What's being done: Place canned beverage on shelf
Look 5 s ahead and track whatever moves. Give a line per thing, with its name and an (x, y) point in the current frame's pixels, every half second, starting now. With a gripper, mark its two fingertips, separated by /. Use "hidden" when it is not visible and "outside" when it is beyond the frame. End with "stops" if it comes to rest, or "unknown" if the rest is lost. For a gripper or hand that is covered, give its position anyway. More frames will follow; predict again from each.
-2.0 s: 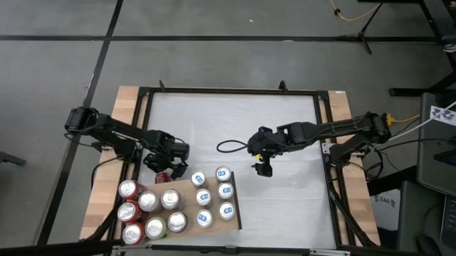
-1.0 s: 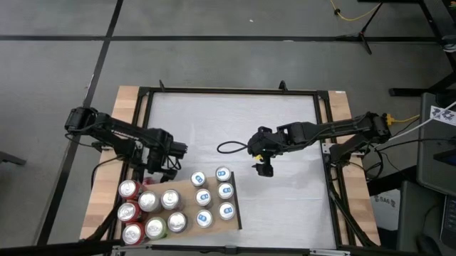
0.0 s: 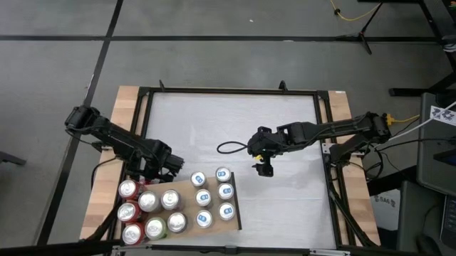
red soda can: (157, 179) hidden hidden hidden hidden hidden (160, 178) (166, 174) (172, 168) (177, 161) (184, 153)
robot's left gripper: (137, 187)/(154, 192) (140, 188)/(157, 192) (145, 185)/(161, 189) (149, 185)/(165, 190) (149, 185)/(164, 192) (151, 186)/(163, 192) (158, 181)/(170, 185) (164, 171)/(175, 175) (168, 163)/(179, 166) (175, 153)/(186, 154) (182, 145)/(193, 145)

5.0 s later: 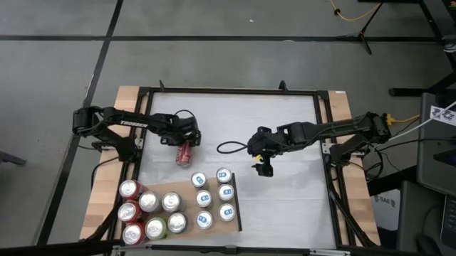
red soda can: (184, 153) (190, 145) (199, 135) (209, 119) (216, 105) (219, 97) (221, 87) stops
robot's left gripper: (182, 145)/(193, 145) (187, 137)/(198, 136) (196, 127)/(206, 127) (207, 109)/(216, 111) (214, 93)/(222, 97) (217, 83)/(223, 88) (217, 74)/(224, 79) (211, 69)/(219, 73) (211, 71)/(220, 74) (213, 72)/(221, 76) (214, 72)/(222, 77)
robot's right gripper: (252, 166)/(253, 147) (252, 166)/(253, 147) (252, 166)/(252, 147) (244, 166)/(244, 146) (243, 153)/(247, 133) (241, 119)/(252, 100) (233, 106)/(241, 88) (222, 94)/(233, 77) (216, 93)/(226, 76) (215, 97)/(224, 79) (215, 99)/(224, 80)

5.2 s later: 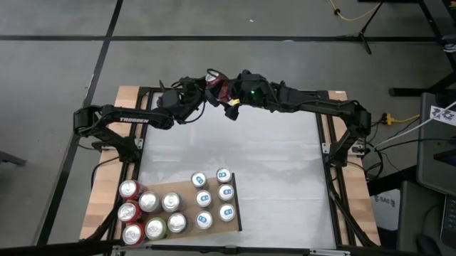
red soda can: (219, 86) (220, 89) (221, 89) (223, 91) (224, 93) (225, 100) (226, 108) (230, 114) (235, 122) (237, 128) (239, 132)
robot's left gripper: (214, 72)/(223, 77) (216, 73)/(224, 79) (219, 75)/(225, 81) (219, 75)/(226, 81) (221, 76)/(227, 84) (224, 81)/(228, 94) (228, 91)/(228, 108) (230, 97)/(228, 113) (232, 106)/(228, 121) (234, 115)/(228, 130) (234, 121)/(227, 136)
robot's right gripper: (217, 101)/(225, 83) (218, 103)/(226, 85) (219, 104)/(226, 86) (220, 103)/(226, 88) (224, 105)/(228, 90) (223, 112)/(226, 97) (226, 122)/(225, 107) (232, 127)/(230, 114) (241, 137)/(239, 127) (243, 140)/(241, 133) (244, 142)/(243, 136)

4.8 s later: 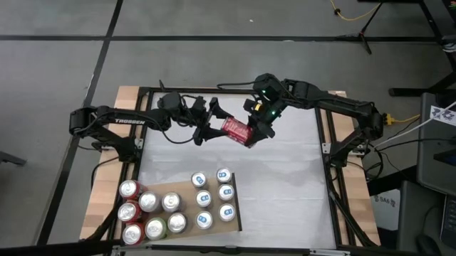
red soda can: (239, 132) (239, 133) (238, 134) (237, 134) (235, 134) (236, 135) (238, 137) (230, 126) (206, 129) (180, 151) (183, 172)
robot's left gripper: (234, 121)/(227, 135) (234, 122)/(228, 137) (234, 125)/(227, 140) (235, 126)/(228, 143) (235, 128)/(229, 143) (235, 129)/(229, 143) (236, 128)/(230, 141) (233, 117)/(230, 132) (192, 111)/(196, 122) (176, 140)/(182, 152) (179, 160)/(184, 174)
robot's right gripper: (244, 142)/(242, 135) (244, 142)/(243, 137) (243, 141)/(243, 138) (241, 139)/(242, 137) (238, 140)/(240, 138) (237, 139)/(238, 137) (244, 132)/(244, 129) (264, 114)/(263, 106) stops

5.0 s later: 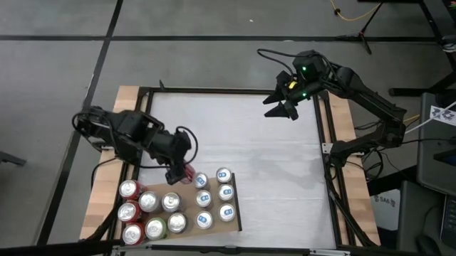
red soda can: (183, 171) (182, 179) hidden hidden hidden hidden hidden hidden hidden (174, 186) (174, 186)
robot's left gripper: (179, 160)/(184, 173) (179, 165)/(184, 179) (174, 171)/(179, 186) (173, 176)/(177, 192) (173, 176)/(177, 192) (173, 175)/(177, 193) (173, 174)/(177, 193) (175, 173)/(179, 192) (177, 175)/(181, 193) (178, 163)/(181, 180) (170, 106)/(171, 127)

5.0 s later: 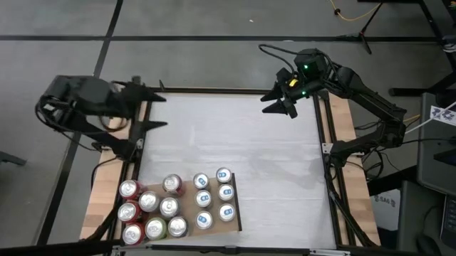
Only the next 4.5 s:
robot's left gripper: (169, 104)/(170, 125) (167, 104)/(167, 125) (164, 113)/(164, 132) (171, 121)/(171, 139) (175, 126)/(176, 142) (180, 130)/(181, 146) (182, 133)/(182, 149) stops
robot's right gripper: (263, 113)/(262, 102) (269, 93)/(267, 89) (283, 78)/(283, 76) (278, 94)/(277, 91) (284, 99)/(284, 97) (295, 94)/(295, 91) (307, 94)/(307, 91) (305, 109)/(305, 106) (287, 126)/(286, 124) (288, 137)/(287, 135)

